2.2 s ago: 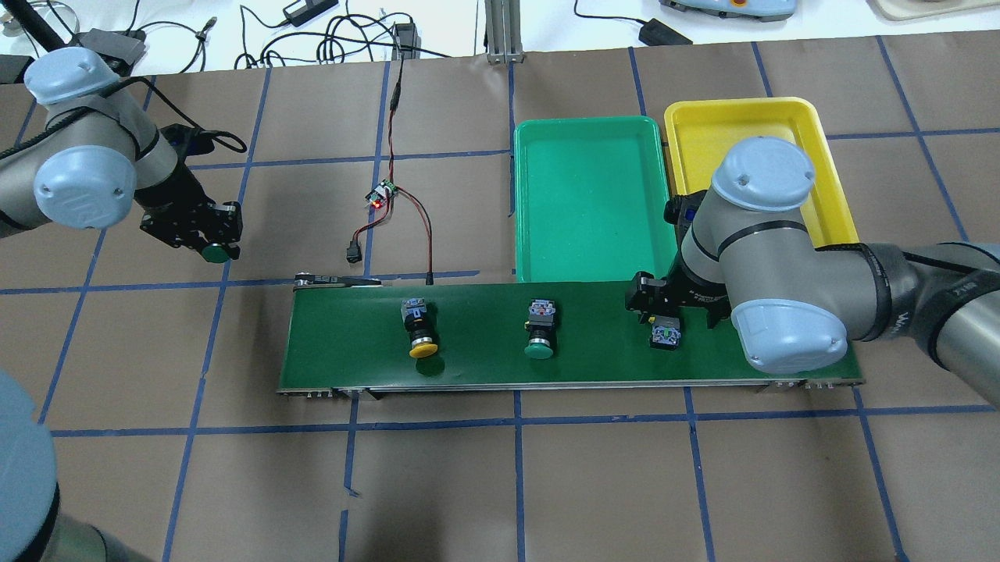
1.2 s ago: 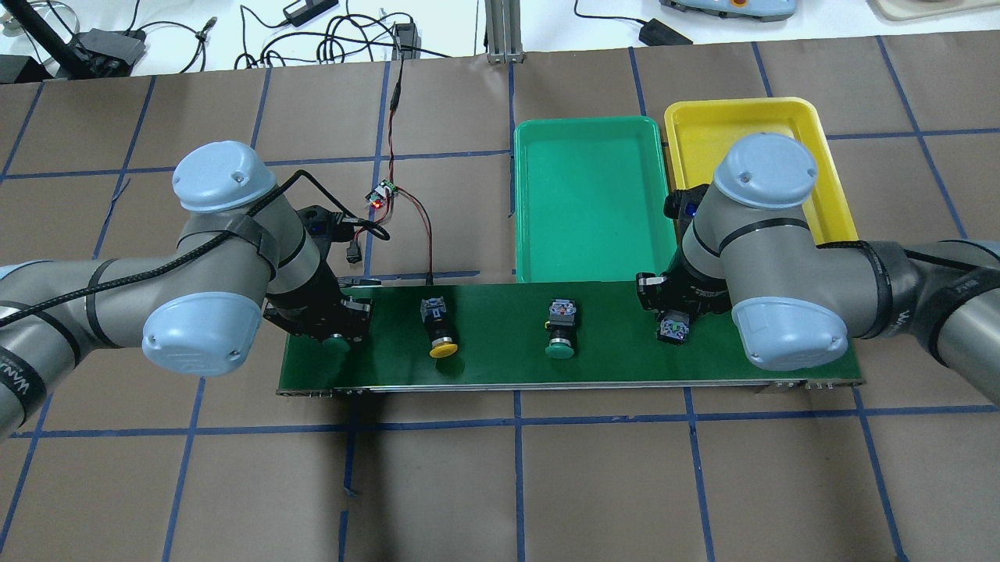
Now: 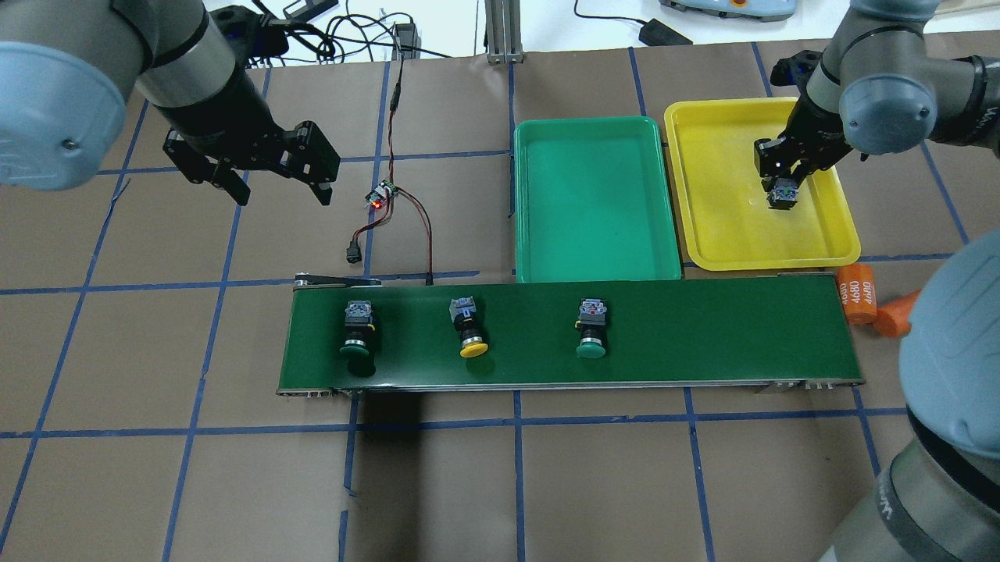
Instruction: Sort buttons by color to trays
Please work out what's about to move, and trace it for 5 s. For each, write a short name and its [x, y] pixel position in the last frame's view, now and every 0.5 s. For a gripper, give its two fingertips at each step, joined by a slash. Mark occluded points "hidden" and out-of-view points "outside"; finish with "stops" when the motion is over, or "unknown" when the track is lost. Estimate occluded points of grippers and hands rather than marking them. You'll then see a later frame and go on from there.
yellow push button: [783, 186] [767, 205] [767, 205] hidden hidden hidden hidden hidden hidden [767, 205] [767, 205]
green push button: [592, 328] [603, 328] [612, 328] [624, 328] [636, 328] [647, 327] [658, 327] [662, 310] [657, 267] [639, 206] [630, 217]
yellow push button: [469, 328] [479, 326] [487, 326] [500, 326] [512, 326] [523, 326] [533, 325] [545, 325] [560, 325] [571, 325] [584, 323]
green push button: [358, 329] [368, 329] [376, 329] [389, 329] [401, 329] [412, 329] [422, 329] [434, 329] [447, 328] [458, 328] [471, 328]
robot's left gripper: [250, 200]/[325, 199] [220, 203]/[299, 202] [205, 214]/[282, 209] stops
robot's right gripper: [767, 185]/[791, 183] [757, 187]/[811, 183] [749, 223]/[809, 221] [688, 283]/[753, 285] [644, 301]/[709, 304] [638, 302]/[703, 305] [635, 305]/[695, 308] [648, 311]/[676, 312] [640, 253]/[667, 254] [623, 192]/[648, 193] [613, 192]/[665, 193]

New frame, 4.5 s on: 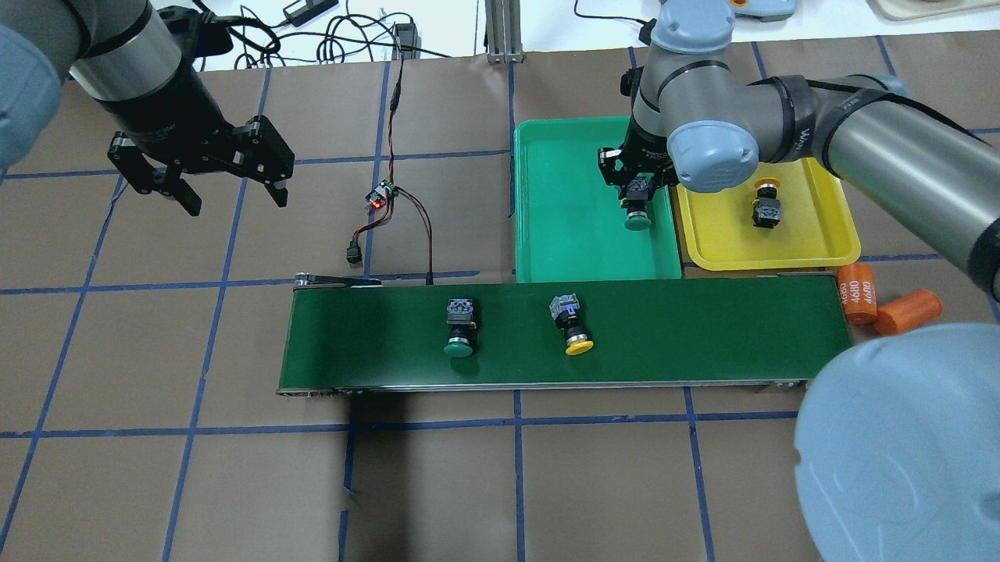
green push button: [637, 201] [629, 218] stops
yellow push button: [572, 325] [585, 323] [597, 323] [605, 323] [621, 323] [634, 323] [647, 323] [659, 323] [670, 323] [681, 322] [690, 305]
green push button: [459, 328] [472, 328] [485, 328] [492, 326] [509, 326] [521, 326] [533, 326] [545, 326] [557, 326] [569, 325] [580, 325]
robot's right gripper: [623, 192]/[648, 193] [613, 191]/[667, 193] [635, 214]/[697, 212] [676, 274]/[741, 272] [682, 297]/[747, 298] [678, 302]/[743, 302] [666, 311]/[730, 312] [658, 315]/[721, 316] [653, 316]/[716, 318] [654, 313]/[704, 313] [671, 298]/[692, 299]

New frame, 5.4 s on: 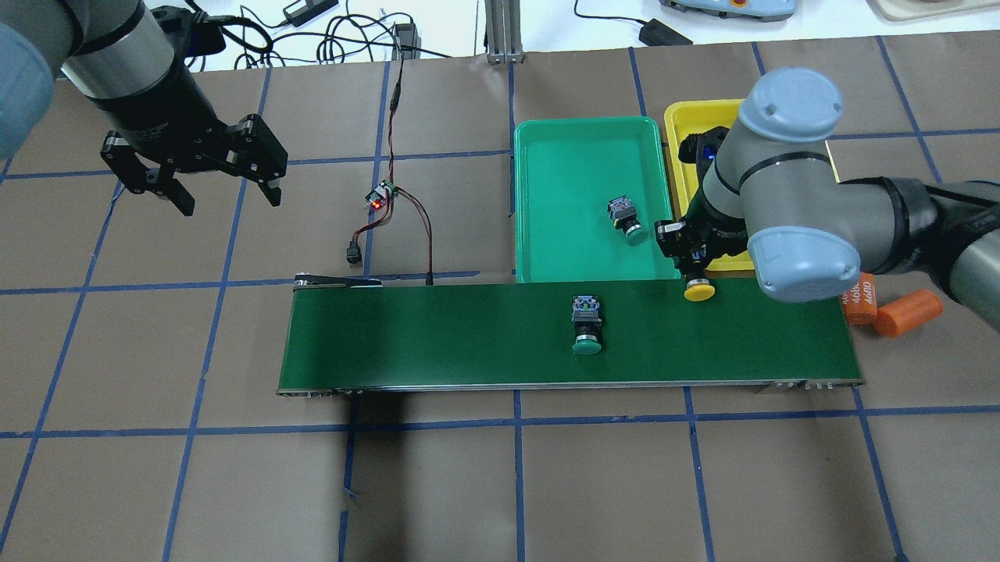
yellow push button: [695, 272] [732, 194] [740, 198] [744, 211] hidden hidden hidden hidden hidden hidden hidden
green push button: [586, 325] [597, 323] [608, 323] [619, 323] [632, 323] [641, 323] [655, 323] [665, 322] [675, 322] [687, 322] [678, 290]
robot's left gripper: [197, 209]/[276, 200] [213, 217]/[293, 211] [214, 210]/[293, 204] [217, 206]/[296, 198] [234, 206]/[313, 192] stops
robot's right gripper: [686, 235]/[708, 234] [721, 182]/[741, 180] [711, 186]/[761, 182] [695, 229]/[758, 225] [686, 288]/[749, 284] [679, 292]/[743, 289] [659, 297]/[723, 297] [658, 297]/[721, 297] [657, 302]/[719, 301] [663, 304]/[709, 304] [669, 285]/[697, 285]

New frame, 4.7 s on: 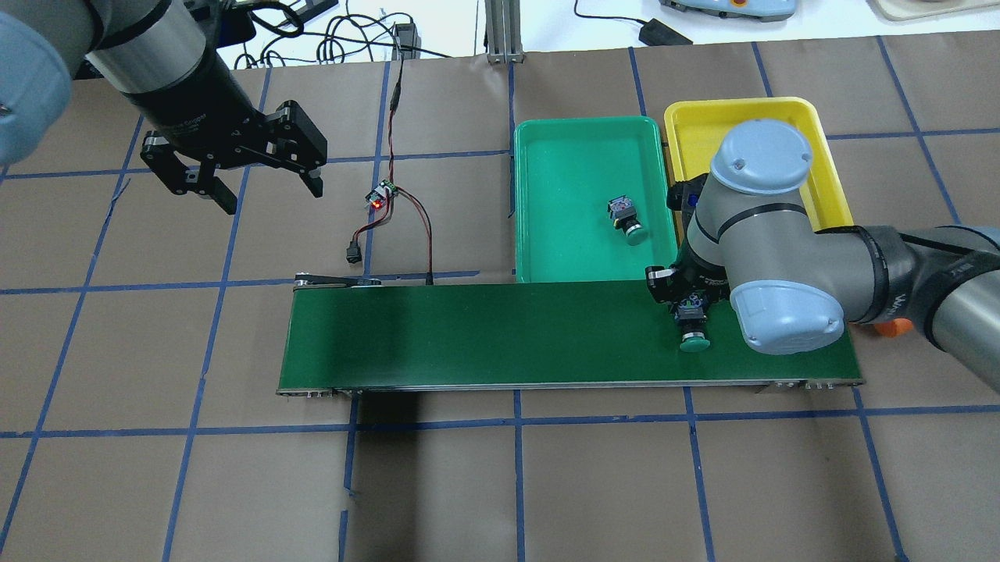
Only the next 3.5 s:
green push button: [691, 322] [671, 273] [608, 227] [588, 232] stops
robot's right gripper: [670, 304]/[700, 304] [658, 262]/[685, 262] [592, 212]/[616, 211] [577, 202]/[619, 200] [599, 182]/[666, 180] [630, 168]/[713, 166] [641, 161]/[729, 157] [647, 171]/[735, 167]

